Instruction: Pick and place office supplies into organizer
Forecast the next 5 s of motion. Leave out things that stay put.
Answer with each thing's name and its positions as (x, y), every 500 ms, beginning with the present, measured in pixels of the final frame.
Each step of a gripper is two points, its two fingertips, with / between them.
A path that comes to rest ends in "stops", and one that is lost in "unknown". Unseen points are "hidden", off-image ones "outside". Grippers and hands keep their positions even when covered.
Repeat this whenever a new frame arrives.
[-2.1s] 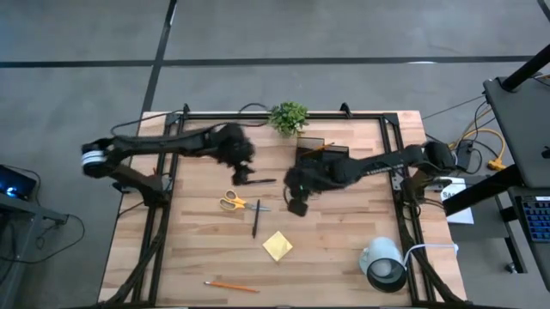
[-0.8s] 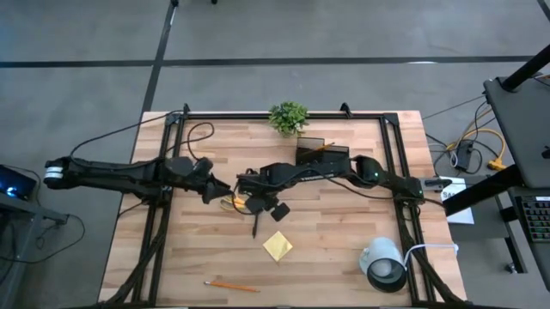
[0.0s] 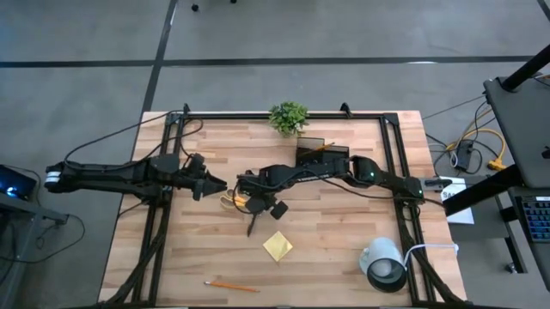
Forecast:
black pen: (254, 219) (248, 211) hidden (267, 171) (269, 178) (271, 186) (273, 190) (275, 177) (277, 165) (284, 159) (294, 159)
robot's left gripper: (226, 182)/(226, 186) (226, 183)/(226, 187) (227, 179)/(227, 183) (238, 174)/(237, 181) (255, 178)/(254, 187) (266, 182)/(263, 192) (268, 188)/(266, 196) (267, 193)/(266, 195) (266, 180)/(266, 181) (285, 139)/(285, 140) (301, 140)/(300, 141)
robot's right gripper: (260, 205)/(257, 202) (262, 205)/(261, 204) (261, 188)/(261, 188) (282, 180)/(283, 180) (291, 193)/(291, 192) (291, 197)/(291, 197) (291, 198)/(291, 197) (291, 198)/(291, 197) (313, 200)/(315, 194) (336, 210)/(340, 205) (335, 207)/(339, 203)

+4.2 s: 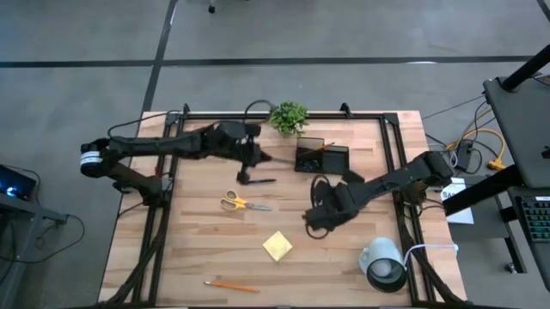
black pen: (278, 160) (288, 159) (298, 159) (308, 159) (308, 160) hidden hidden hidden hidden hidden hidden
robot's left gripper: (271, 157)/(270, 158) (292, 136)/(292, 137) (302, 146)/(302, 147) (300, 137)/(297, 145) (262, 170)/(261, 179) (239, 172)/(239, 180) (237, 170)/(238, 179) (237, 170)/(238, 179) (237, 170)/(238, 179) (232, 170)/(234, 178) (236, 173)/(236, 182)
robot's right gripper: (334, 200)/(338, 194) (337, 211)/(341, 206) (334, 206)/(338, 202) (334, 205)/(338, 201) (294, 208)/(295, 205) (266, 190)/(266, 185) (268, 186)/(268, 179) (271, 184)/(271, 182) (272, 183)/(273, 183) (264, 182)/(264, 181) (264, 187)/(264, 186)

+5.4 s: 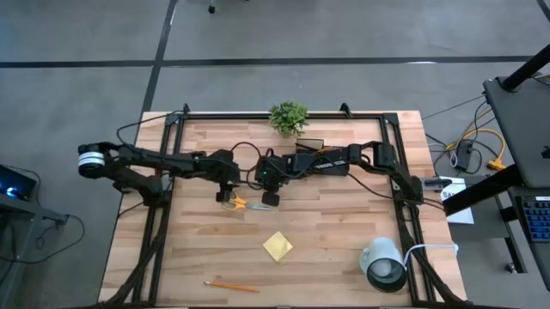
black pen: (253, 183) (247, 175) (249, 167) (277, 156) (299, 148) hidden hidden hidden (302, 153) stops
robot's left gripper: (241, 177)/(240, 185) (242, 182)/(242, 184) (243, 160)/(243, 162) (265, 127)/(264, 128) (289, 129)/(288, 131) (300, 137)/(298, 139) (300, 137)/(300, 137) (288, 146)/(288, 146) (283, 140)/(285, 141) (282, 145)/(286, 146) (288, 145)/(293, 146)
robot's right gripper: (263, 187)/(263, 187) (263, 187)/(263, 186) (278, 182)/(279, 177) (310, 184)/(314, 178) (330, 205)/(332, 201) (340, 211)/(342, 207) (340, 210)/(343, 206) (347, 217)/(349, 214) (352, 220)/(354, 217) stops

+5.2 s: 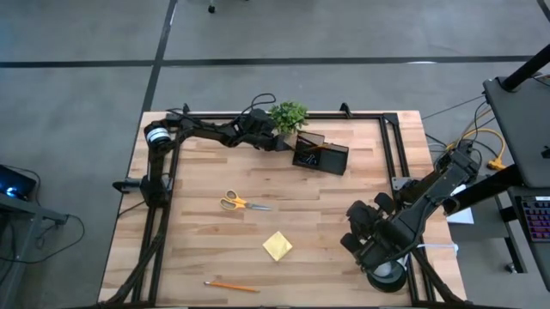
black pen: (302, 153) (302, 153) (302, 152) (303, 147) (304, 141) (305, 142) (307, 143) (309, 145) stops
robot's left gripper: (287, 148)/(291, 148) (290, 148)/(292, 149) (291, 146)/(292, 147) (294, 147)/(294, 147) (286, 128)/(286, 128) (294, 125)/(294, 125) (302, 134)/(303, 135) (294, 133)/(297, 142) (241, 174)/(239, 183) (233, 193)/(230, 202) (233, 197)/(231, 206)
robot's right gripper: (353, 219)/(355, 216) (354, 217)/(357, 214) (354, 217)/(357, 214) (354, 217)/(357, 214) (355, 216)/(357, 213) (355, 216)/(357, 213) (355, 216)/(357, 213) (355, 215)/(357, 212) (352, 208)/(354, 205) stops

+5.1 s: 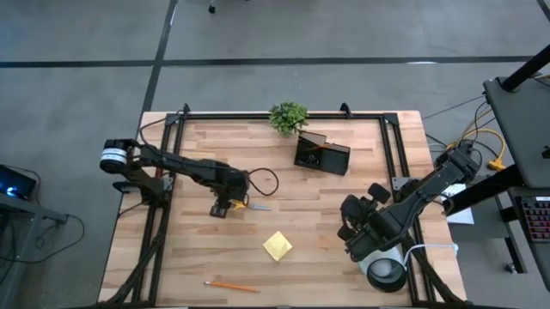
yellow-handled scissors: (242, 203) (245, 181) hidden (296, 133) (297, 132) stops
robot's left gripper: (233, 197)/(231, 204) (236, 186)/(235, 189) (260, 123)/(258, 125) (278, 111)/(276, 112) (293, 109)/(291, 110) (293, 115)/(290, 117) (303, 126)/(295, 131) (289, 151)/(286, 162) (262, 207)/(259, 218) (268, 229)/(267, 238) (268, 240)/(269, 249)
robot's right gripper: (350, 208)/(352, 205) (350, 208)/(352, 205) (351, 207)/(354, 204) (352, 208)/(355, 205) (355, 212)/(357, 209) (356, 213)/(358, 209) (356, 212)/(358, 209) (350, 211)/(352, 208) (316, 223)/(316, 219) (307, 236)/(305, 233) (289, 251)/(284, 243)

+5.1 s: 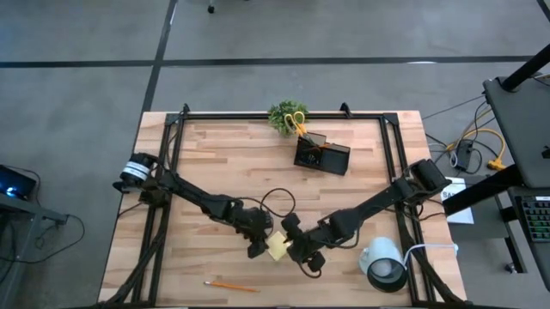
yellow sticky note pad: (278, 245) (278, 246) (279, 245) (299, 214) (319, 183) (339, 152) (330, 153) (329, 152) (331, 156) (331, 160) hidden
robot's left gripper: (269, 240)/(270, 249) (272, 243)/(273, 252) (275, 243)/(276, 253) (272, 230)/(272, 241) (270, 209)/(272, 219) (270, 210)/(272, 220) (270, 210)/(272, 220) (269, 210)/(271, 220) (265, 210)/(268, 220) (261, 210)/(263, 220) (236, 244)/(232, 256)
robot's right gripper: (289, 252)/(284, 244) (287, 256)/(281, 247) (281, 243)/(277, 237) (292, 216)/(292, 216) (346, 172)/(346, 172) (340, 163)/(341, 163) (333, 164)/(333, 164) (336, 162)/(338, 158) (350, 157)/(353, 148) (339, 153)/(342, 148) (331, 207)/(330, 201)

